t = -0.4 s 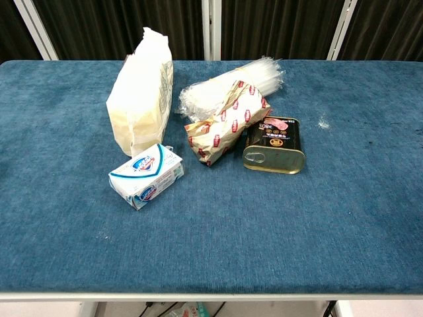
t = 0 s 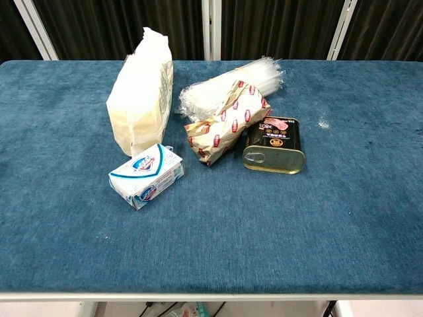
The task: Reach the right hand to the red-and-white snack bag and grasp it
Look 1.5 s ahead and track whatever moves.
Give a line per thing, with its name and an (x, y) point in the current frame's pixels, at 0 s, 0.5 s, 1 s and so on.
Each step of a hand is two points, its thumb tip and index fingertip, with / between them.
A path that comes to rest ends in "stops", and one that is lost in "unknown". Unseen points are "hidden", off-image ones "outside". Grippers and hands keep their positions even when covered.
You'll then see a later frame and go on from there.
red-and-white snack bag: (227, 122) (227, 122) (227, 122) (220, 112)
five-fingered robot hand: outside (330, 122)/(269, 45) (249, 130)/(181, 81) (226, 123)/(205, 99)

